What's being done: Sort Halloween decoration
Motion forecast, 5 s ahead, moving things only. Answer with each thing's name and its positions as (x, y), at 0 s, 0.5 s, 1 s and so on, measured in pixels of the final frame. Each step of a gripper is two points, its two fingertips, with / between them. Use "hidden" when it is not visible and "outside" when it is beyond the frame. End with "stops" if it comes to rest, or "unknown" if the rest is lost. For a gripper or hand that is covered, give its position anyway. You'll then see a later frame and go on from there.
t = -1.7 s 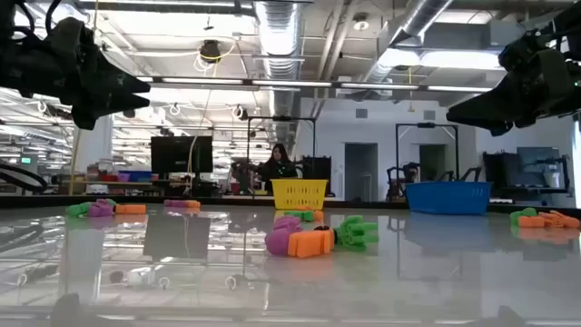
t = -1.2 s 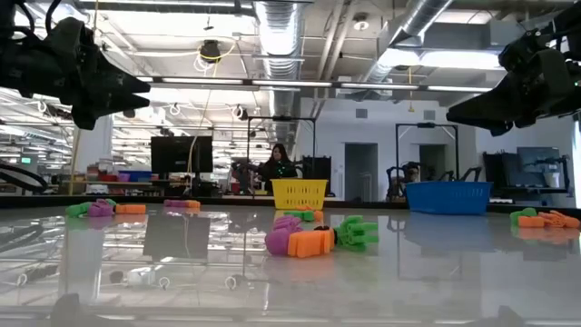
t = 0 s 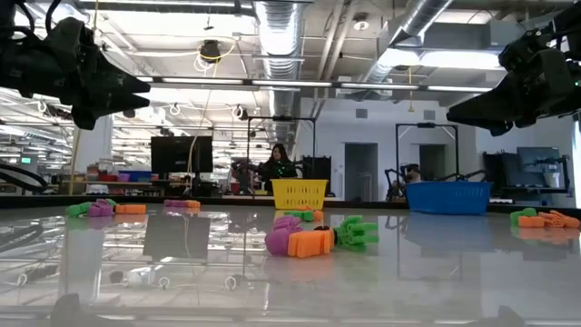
robot's left gripper: (148, 99)/(149, 89) (148, 99)/(149, 89) (148, 99)/(149, 89) (144, 90)/(150, 81) (151, 66)/(155, 57) (152, 73)/(156, 68) (153, 82)/(156, 76) (153, 85)/(156, 80) stops
robot's right gripper: (447, 123)/(444, 126) (447, 123)/(444, 126) (447, 123)/(444, 126) (441, 80)/(438, 87) (413, 36)/(412, 45) (269, 67)/(274, 69) (155, 118)/(163, 122) (122, 174)/(135, 177) (123, 201)/(135, 202) (125, 212)/(137, 211) (140, 200)/(144, 199)

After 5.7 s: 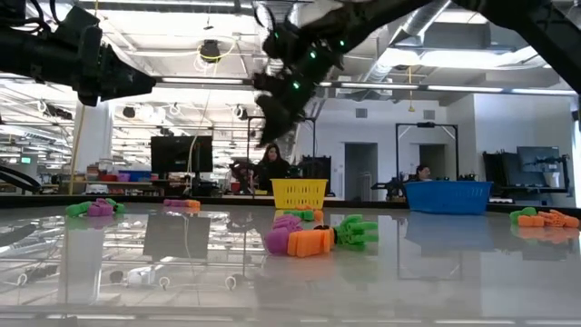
green toy foot: (524, 216) (524, 216) (524, 216) (524, 216) (524, 216) (524, 216) hidden (512, 216) (512, 217) (516, 216) (519, 215)
robot's right gripper: (262, 147)/(265, 147) (293, 160)/(298, 160) (292, 162)/(302, 163) (339, 147)/(347, 150) (466, 177)/(472, 170) (514, 217)/(532, 209) (516, 223)/(529, 215) (521, 206)/(521, 206) (495, 193)/(497, 191) (496, 217)/(508, 212) (513, 220)/(527, 212)

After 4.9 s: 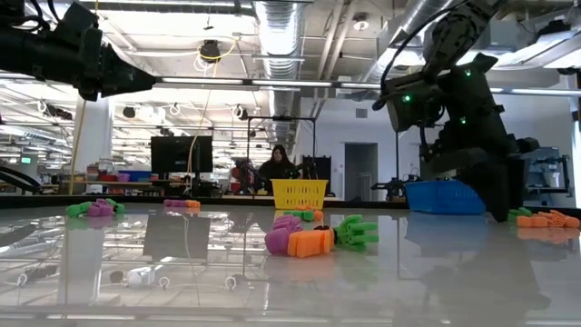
green toy foot: (518, 215) (521, 215) (477, 176) (445, 156) (437, 162) hidden hidden hidden hidden hidden hidden
robot's left gripper: (152, 84)/(156, 81) (152, 84)/(156, 81) (152, 84)/(156, 81) (152, 84)/(156, 80) (152, 84)/(156, 81) (152, 84)/(156, 81) (152, 85)/(156, 82) (151, 87)/(155, 83) (145, 73)/(152, 65) (145, 74)/(152, 71) (146, 91)/(152, 90)
robot's right gripper: (507, 221)/(522, 214) (524, 225)/(537, 218) (505, 197)/(507, 196) (433, 159)/(436, 158) (434, 167)/(440, 164) (425, 166)/(440, 161) (441, 146)/(461, 142) (505, 180)/(524, 171) (513, 203)/(532, 198) (515, 211)/(539, 208) (548, 231)/(573, 226)

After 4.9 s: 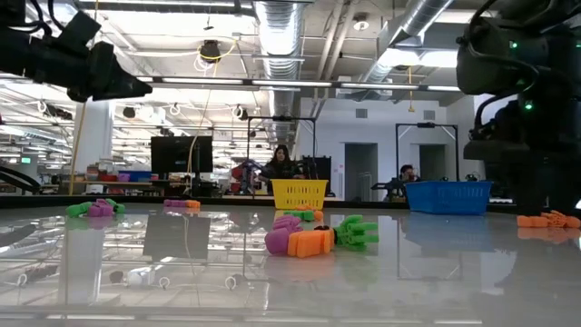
orange skeleton hand: (561, 219) (579, 220) stops
purple toy piece: hidden (557, 218) (523, 155) hidden hidden hidden hidden hidden hidden hidden hidden
robot's left gripper: (145, 91)/(152, 89) (147, 90)/(153, 89) (147, 90)/(153, 88) (147, 91)/(153, 88) (151, 82)/(155, 78) (152, 81)/(156, 76) (149, 105)/(153, 99) (146, 121)/(146, 113) (140, 129)/(143, 125) (140, 129)/(143, 126) (144, 120)/(148, 117)
robot's right gripper: (537, 227)/(566, 224) (538, 210)/(539, 210) (491, 154)/(492, 155) outside outside (389, 57)/(397, 72) (198, 19)/(204, 33) (137, 116)/(145, 121) (119, 170)/(132, 173) (113, 183)/(130, 187) (112, 208)/(129, 209)

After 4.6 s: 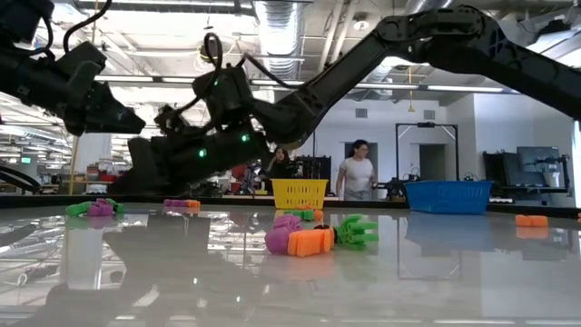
green toy piece: (113, 207) (110, 205) (109, 196) (135, 150) (233, 177) (267, 217) (267, 217) (267, 217) (267, 217) (267, 219) hidden
robot's left gripper: (141, 128)/(144, 124) (144, 120)/(148, 117) (144, 121)/(147, 117) (144, 122)/(147, 117) (140, 132)/(142, 125) (139, 133)/(139, 124) (147, 117)/(144, 110) (151, 106)/(149, 100) (147, 121)/(144, 114) (145, 126)/(142, 119) (145, 126)/(142, 118)
robot's right gripper: (112, 188)/(129, 191) (110, 211)/(126, 211) (113, 220)/(118, 219) (131, 138)/(134, 139) (287, 107)/(287, 107) (296, 127)/(297, 129) (261, 148)/(264, 148) (242, 195)/(258, 193) (239, 224)/(258, 219) (255, 238)/(268, 234) (264, 152)/(270, 151)

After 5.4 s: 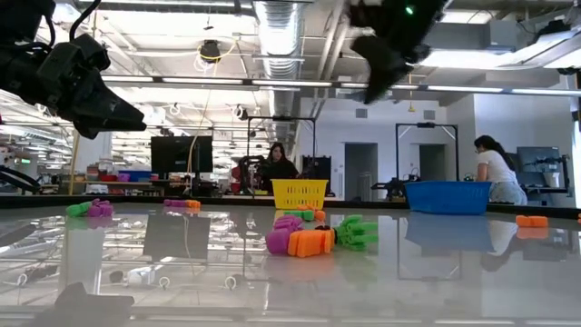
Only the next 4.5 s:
robot's left gripper: (144, 126)/(142, 118) (144, 126)/(142, 118) (145, 126)/(143, 118) (141, 132)/(139, 126) stops
robot's right gripper: (368, 103)/(372, 102) (428, 161)/(432, 158) (427, 171)/(441, 165) (358, 134)/(371, 136) (347, 147)/(346, 158) (344, 215)/(343, 217) (301, 173)/(302, 179) (323, 198)/(309, 195) (327, 228)/(308, 215) (326, 273)/(307, 254)

